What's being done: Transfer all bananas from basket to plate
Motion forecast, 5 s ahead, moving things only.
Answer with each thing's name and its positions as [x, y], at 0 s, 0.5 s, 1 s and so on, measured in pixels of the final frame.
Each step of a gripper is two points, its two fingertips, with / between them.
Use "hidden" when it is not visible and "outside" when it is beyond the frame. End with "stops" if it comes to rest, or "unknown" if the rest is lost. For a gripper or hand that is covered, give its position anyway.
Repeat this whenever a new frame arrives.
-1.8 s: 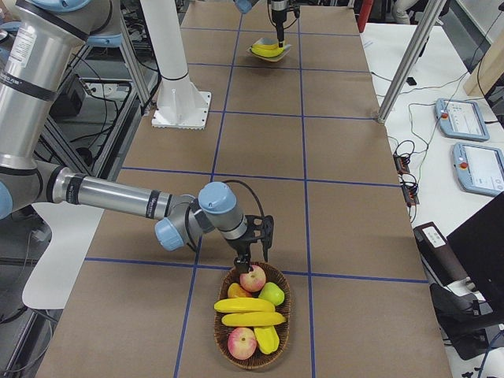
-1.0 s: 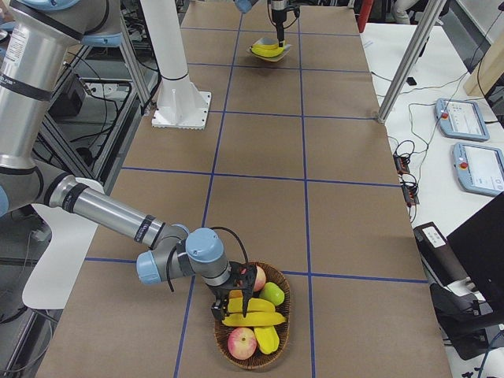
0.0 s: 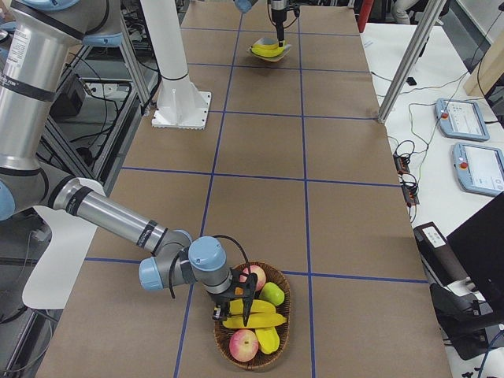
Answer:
yellow banana: [246, 306] [259, 296] [272, 272] [287, 226] [302, 180] [299, 140] [287, 103] [280, 86] [274, 77] [269, 68] [267, 66]
robot's left gripper: [278, 40]/[279, 48] [278, 40]/[280, 48] [278, 41]/[280, 49] [279, 41]/[281, 49] [284, 46]/[287, 53] [287, 51]/[290, 56] [286, 56]/[289, 58] [280, 61]/[282, 59] [275, 63]/[277, 60] [269, 67]/[272, 63] [268, 67]/[272, 64]
robot's right gripper: [232, 300]/[228, 315] [240, 294]/[238, 306] [254, 274]/[252, 286] [274, 236]/[273, 248] [291, 182]/[290, 192] [292, 128]/[291, 138] [277, 96]/[276, 105] [263, 77]/[262, 85] [255, 69]/[254, 77] [256, 65]/[255, 74] [254, 63]/[254, 72]

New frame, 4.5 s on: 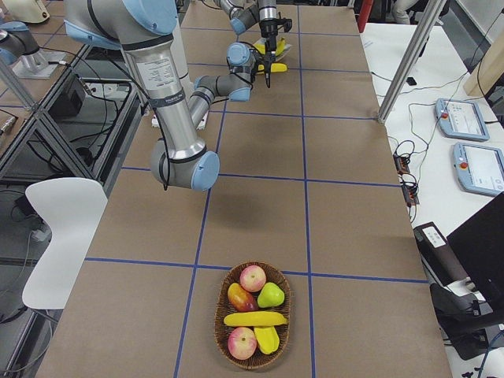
yellow banana: [269, 68] [267, 66] [267, 65] [267, 65] [267, 60] [267, 55] [265, 49] stops
robot's left gripper: [269, 67]/[272, 63] [268, 67]/[272, 64] [268, 70]/[270, 67] [268, 71]/[270, 70] [269, 74]/[271, 74] [270, 61]/[270, 65] [266, 52]/[266, 57] [268, 49]/[267, 56] [271, 48]/[270, 54] [271, 48]/[270, 54] [271, 44]/[270, 57]
robot's right gripper: [256, 65]/[255, 74] [254, 63]/[254, 72] [254, 62]/[253, 71] [254, 60]/[253, 73] [254, 67]/[253, 87] [263, 80]/[260, 100] [266, 84]/[263, 104] [268, 88]/[265, 108] stops

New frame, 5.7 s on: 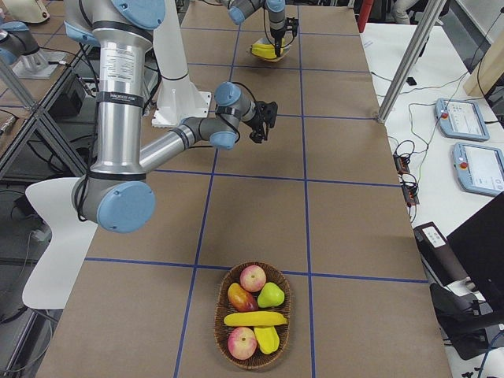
yellow banana: [255, 319] [255, 319] [255, 319] [255, 319] [255, 319] [255, 319] [256, 314] [258, 303] [269, 266] [281, 226] [292, 186]
robot's left gripper: [279, 44]/[277, 57] [279, 48]/[278, 59] [279, 48]/[278, 60] [279, 49]/[278, 61] [279, 49]/[278, 61] [279, 49]/[278, 61] [279, 49]/[278, 61] [279, 49]/[278, 61] [279, 50]/[278, 61] [280, 51]/[280, 62] [285, 58]/[286, 65]
robot's right gripper: [270, 120]/[266, 141] [273, 178]/[269, 199] [269, 241]/[267, 266] [249, 283]/[249, 311] [240, 299]/[240, 329] [247, 303]/[247, 329] [250, 307]/[250, 324] [252, 296]/[253, 309] [252, 289]/[253, 302] [265, 246]/[266, 258] [289, 182]/[289, 193]

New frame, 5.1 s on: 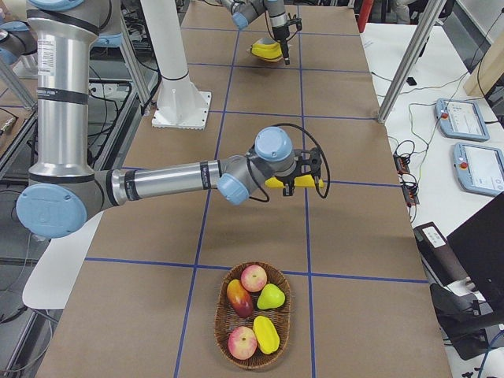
yellow banana: [294, 182] [288, 153] [283, 125] [278, 96] [273, 93] [268, 90] [265, 88] [263, 86] [262, 84] [262, 84] [267, 74]
robot's left gripper: [286, 59]/[286, 66] [289, 65]/[290, 68] [284, 70]/[283, 72] [268, 80]/[263, 79] [260, 83]/[254, 80] [255, 86]/[248, 82] [254, 87]/[248, 83] [255, 87]/[248, 84] [252, 90]/[249, 88] [252, 90]/[249, 89] [263, 83]/[261, 83]
robot's right gripper: [291, 176]/[291, 187] [295, 128]/[295, 137] [282, 103]/[283, 111] [275, 93]/[276, 101] [269, 90]/[270, 98] [265, 86]/[266, 94] [262, 83]/[263, 91] [260, 80]/[260, 89] [259, 80]/[260, 88] [258, 79]/[259, 94] [259, 96]/[261, 117]

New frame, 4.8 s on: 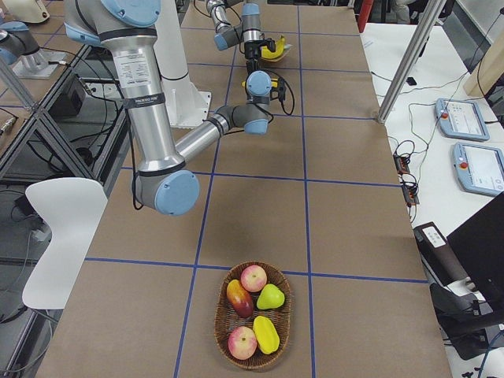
yellow banana: [262, 83] [274, 62] [284, 42] [279, 39] [273, 37] [269, 36] [267, 40] stops
robot's left gripper: [255, 89]/[253, 88] [272, 69]/[271, 71] [278, 44]/[276, 48] [273, 29]/[272, 34] [266, 29]/[265, 35] [262, 32]/[260, 38] [259, 31]/[257, 37] [256, 36]/[254, 41] [259, 33]/[253, 43] [266, 29]/[260, 43] [275, 28]/[271, 40]
robot's right gripper: [257, 86]/[258, 107] [263, 105]/[264, 126] [266, 117]/[266, 137] [269, 122]/[268, 143] [270, 124]/[269, 144] [270, 124]/[269, 144] [270, 123]/[269, 144] [270, 123]/[269, 143] [270, 122]/[269, 142] [271, 122]/[270, 142] [276, 131]/[274, 152]

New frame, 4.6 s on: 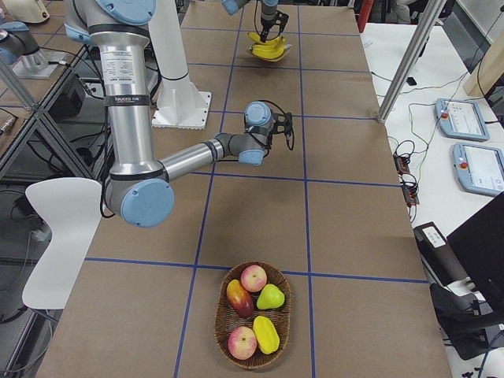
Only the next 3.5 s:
robot's left gripper: [268, 29]/[263, 43] [279, 25]/[275, 36] [291, 12]/[287, 22] [299, 5]/[294, 13] outside/[295, 5] outside/[290, 4] outside/[287, 5] outside/[286, 4]
robot's right gripper: [271, 122]/[270, 143] [280, 136]/[278, 157] [293, 158]/[293, 180] [301, 179]/[306, 203] [297, 185]/[302, 210] [289, 188]/[293, 213] [283, 189]/[287, 213] [282, 189]/[286, 213]

